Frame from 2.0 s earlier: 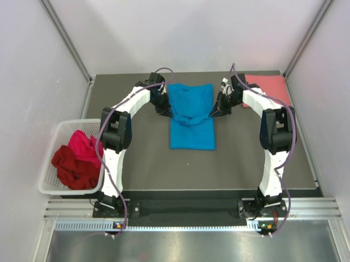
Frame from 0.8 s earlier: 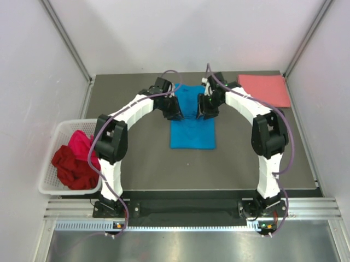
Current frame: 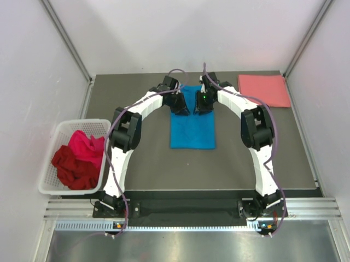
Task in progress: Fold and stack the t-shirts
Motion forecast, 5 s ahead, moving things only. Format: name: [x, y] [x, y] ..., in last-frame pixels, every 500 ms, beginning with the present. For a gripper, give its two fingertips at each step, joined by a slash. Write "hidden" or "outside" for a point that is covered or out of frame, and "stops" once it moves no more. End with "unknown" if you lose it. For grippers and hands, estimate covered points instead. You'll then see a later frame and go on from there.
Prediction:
robot's left gripper: [187, 114]/[189, 113] [180, 108]/[183, 107] [178, 113]/[181, 111] [171, 113]/[173, 111] [167, 114]/[171, 112] [178, 142]/[180, 141] [177, 137]/[179, 135] [179, 146]/[181, 145] [166, 151]/[173, 147] [165, 156]/[173, 149] [169, 152]/[174, 146]
robot's right gripper: [195, 114]/[199, 114] [200, 105]/[206, 106] [201, 105]/[206, 106] [210, 114]/[212, 115] [212, 109]/[215, 110] [207, 146]/[207, 146] [202, 141]/[202, 142] [197, 152]/[198, 152] [214, 146]/[218, 148] [214, 149]/[221, 154] [213, 147]/[218, 152]

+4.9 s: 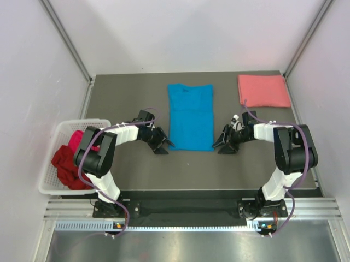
blue t-shirt: [191, 118] [191, 118] [191, 118] [191, 118] [191, 124] [190, 140] [188, 149] [187, 139] [186, 130] [185, 127] [185, 126]
robot's left gripper: [168, 152]/[174, 146] [171, 149]/[175, 144] [172, 147]/[173, 146] [172, 147]/[173, 146] [171, 148]/[172, 148] [170, 174]/[170, 174] [169, 184]/[170, 184] [166, 135]/[166, 135] [168, 113]/[168, 112] [168, 114]/[169, 113] [163, 111]/[168, 109]
robot's right gripper: [213, 147]/[218, 152] [213, 147]/[219, 152] [211, 147]/[216, 152] [209, 146]/[213, 150] [212, 149]/[212, 149] [215, 175]/[215, 175] [218, 183]/[218, 183] [210, 136]/[210, 136] [206, 111]/[206, 111] [204, 111]/[205, 111] [201, 107]/[206, 110]

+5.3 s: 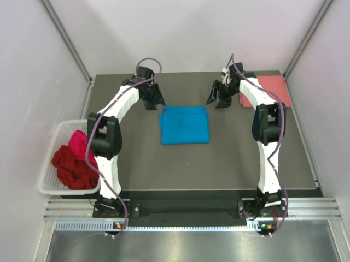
robot's left gripper: [158, 109]/[165, 105] [164, 113]/[174, 108] [159, 116]/[170, 113] [166, 117]/[172, 115] [164, 117]/[168, 115] [162, 113]/[168, 110] [171, 136]/[171, 136] [170, 125]/[171, 124] [172, 116]/[173, 115] [168, 113]/[170, 111] [167, 109]/[170, 106]
robot's right gripper: [206, 105]/[215, 108] [195, 114]/[202, 116] [200, 114]/[209, 117] [201, 115]/[210, 118] [199, 115]/[206, 117] [196, 123]/[198, 123] [200, 139]/[200, 140] [201, 126]/[201, 126] [199, 120]/[199, 121] [200, 109]/[201, 109] [197, 112]/[198, 112]

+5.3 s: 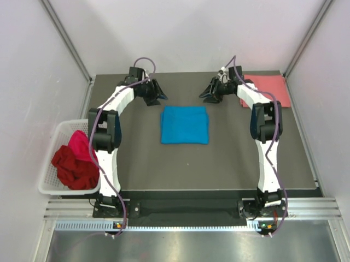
blue t-shirt: [185, 125] [185, 125] [185, 125] [180, 125] [187, 122] [213, 101] [232, 90] [246, 84] [252, 84] [255, 83] [257, 84]
robot's left gripper: [160, 103]/[167, 98] [152, 118]/[163, 112] [150, 124]/[160, 118] [147, 120]/[158, 114] [143, 131]/[154, 124] [145, 137]/[155, 131] [146, 146]/[156, 139] stops
robot's right gripper: [199, 98]/[203, 102] [204, 105]/[216, 110] [202, 115]/[213, 120] [190, 119]/[192, 120] [197, 115]/[197, 115] [217, 91]/[217, 91] [245, 73]/[246, 72] [249, 72]/[249, 72] [254, 72]/[255, 72] [258, 71]/[259, 71] [263, 71]/[263, 71]

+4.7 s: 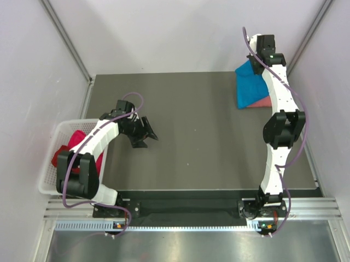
blue t-shirt: [256, 83] [258, 84] [260, 87] [262, 89] [264, 90] stops
robot's left gripper: [148, 146]/[158, 139] [149, 147]/[159, 140] [149, 149]/[159, 142] [149, 149]/[159, 142] [154, 140]/[165, 133] [155, 138]/[165, 129] [158, 144]/[168, 136] [167, 143]/[178, 136] [168, 143]/[179, 136] stops
robot's right gripper: [260, 70]/[260, 70] [266, 72]/[266, 72] [266, 75]/[266, 75] [276, 80]/[277, 80] [275, 76]/[293, 75] [273, 74]/[273, 74] [276, 95]/[276, 95] [280, 89]/[280, 89] [281, 99]/[281, 99] [283, 72]/[284, 72] [260, 90]/[260, 90]

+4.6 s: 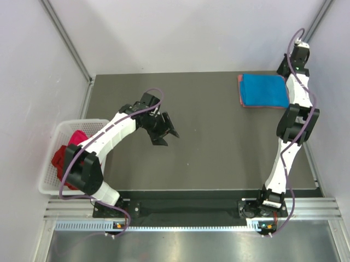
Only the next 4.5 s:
robot's left gripper: [168, 144]/[179, 137] [168, 144]/[179, 138] [167, 145]/[178, 141] [166, 148]/[177, 144] [162, 151]/[174, 147] [163, 149]/[174, 144] [162, 148]/[173, 144] [158, 150]/[169, 146] [155, 151]/[166, 147] [158, 143]/[169, 138]
robot's right gripper: [278, 71]/[279, 71] [263, 88]/[263, 88] [269, 82]/[269, 82] [272, 77]/[272, 77] [277, 76]/[277, 76] [270, 79]/[270, 79] [252, 94]/[252, 94] [247, 86]/[247, 86] [237, 97]/[237, 97] [241, 81]/[241, 81]

